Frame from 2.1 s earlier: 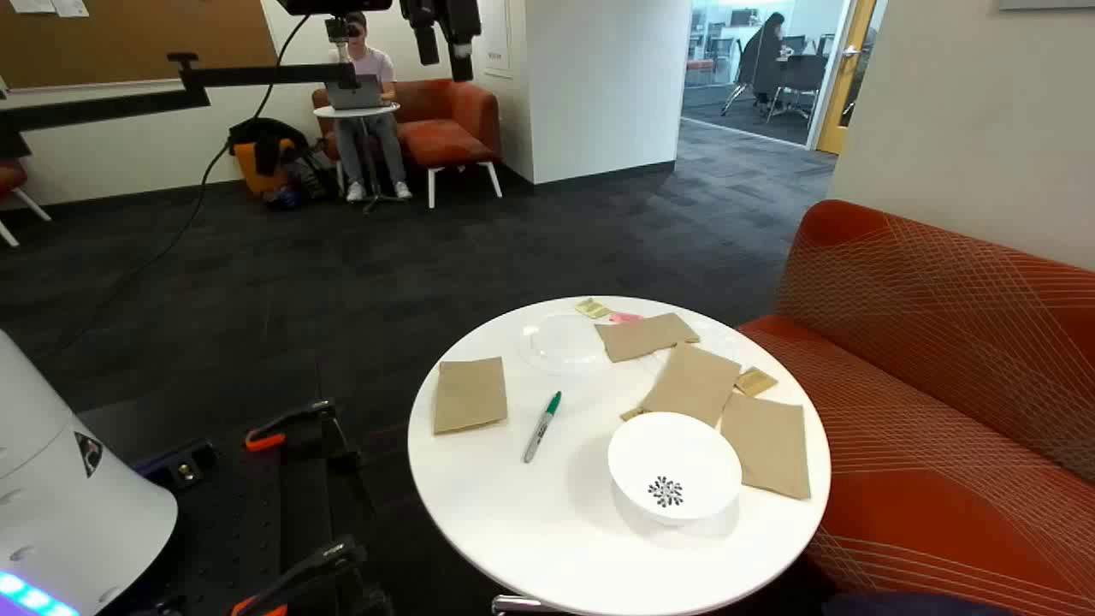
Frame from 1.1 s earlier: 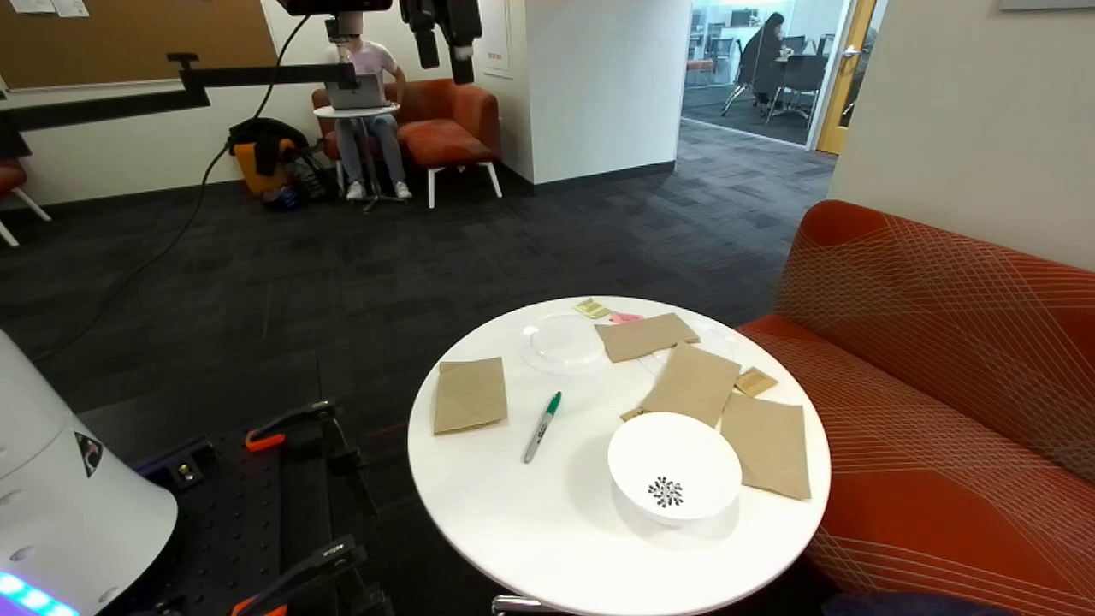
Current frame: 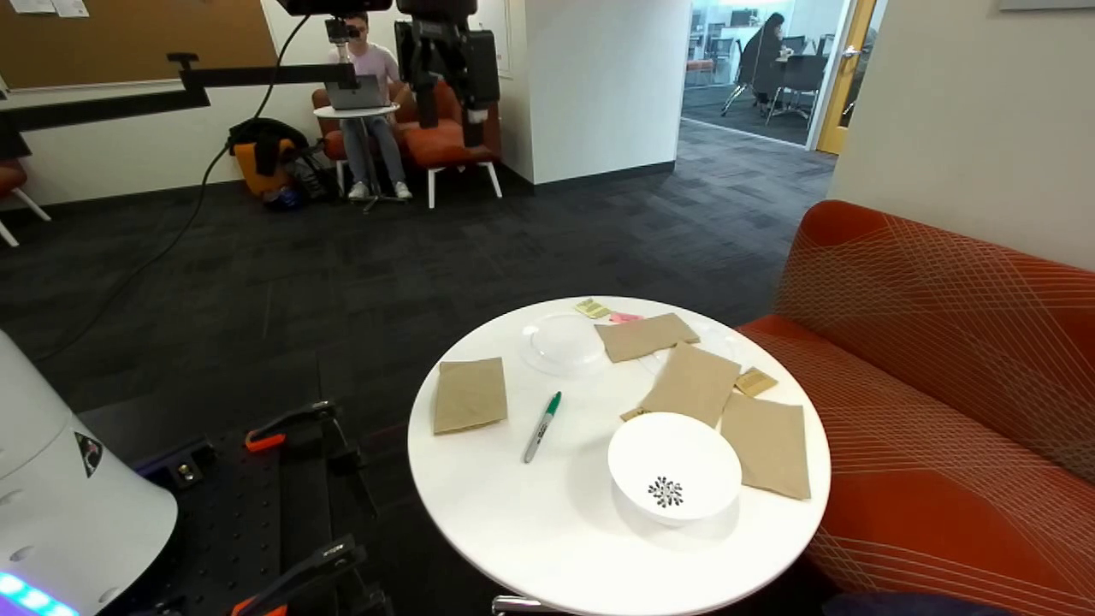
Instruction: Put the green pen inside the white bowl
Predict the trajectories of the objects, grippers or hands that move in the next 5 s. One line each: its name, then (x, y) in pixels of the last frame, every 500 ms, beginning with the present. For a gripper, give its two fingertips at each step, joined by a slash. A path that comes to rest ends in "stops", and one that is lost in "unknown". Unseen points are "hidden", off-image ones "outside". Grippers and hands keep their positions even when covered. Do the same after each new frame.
gripper: (476, 145)/(432, 128) (502, 184)/(450, 167) (531, 227)/(472, 217) (538, 243)/(477, 234) (537, 249)/(476, 239) (538, 286)/(471, 276) (552, 315)/(483, 308) (562, 337)/(497, 330) (565, 360)/(502, 350) (568, 380)/(507, 367) (577, 385)/(519, 371)

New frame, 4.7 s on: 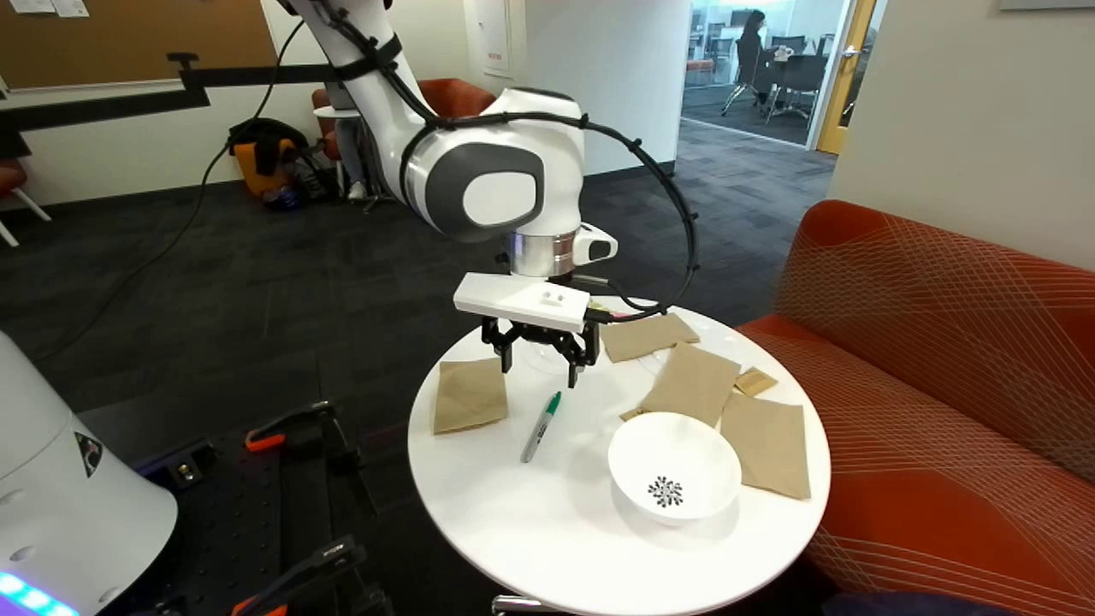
green-capped pen: (542, 426) (542, 426) (542, 426) (542, 426) (542, 424) (539, 412) (536, 400) (562, 344) (599, 299) (637, 292) (660, 316)
gripper: (571, 382)/(511, 370) (579, 387)/(521, 373) (577, 398)/(522, 382) (571, 412)/(519, 395) (556, 425)/(532, 417) (552, 434)/(544, 431) (537, 421)/(529, 419) (569, 335)/(560, 334) (601, 294)/(593, 292) (641, 292)/(633, 289) (660, 320)/(651, 315)

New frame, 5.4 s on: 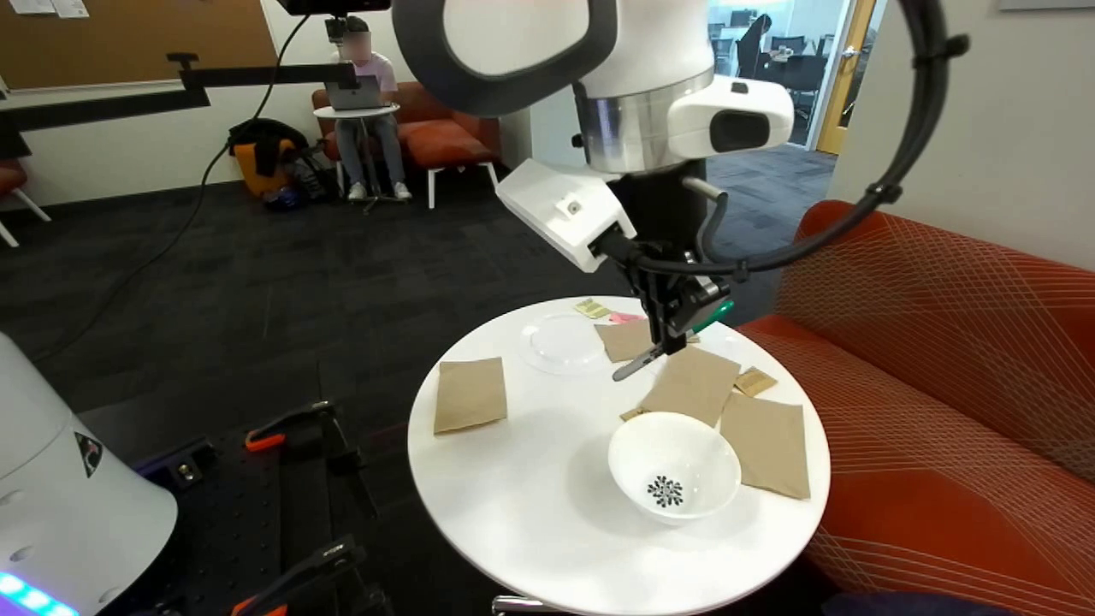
green-capped pen: (674, 341) (684, 381) (678, 407) (684, 406) (696, 396) (700, 393) (704, 390) (703, 401) (691, 437) (681, 460) (687, 463)
gripper: (676, 348)/(667, 341) (686, 390)/(675, 382) (679, 418)/(669, 409) (680, 414)/(670, 406) (701, 406)/(691, 398) (709, 398)/(700, 391) (705, 396)/(697, 390) (703, 405)/(695, 398) (712, 426)/(679, 394) (726, 395)/(671, 349) (685, 324)/(634, 284)

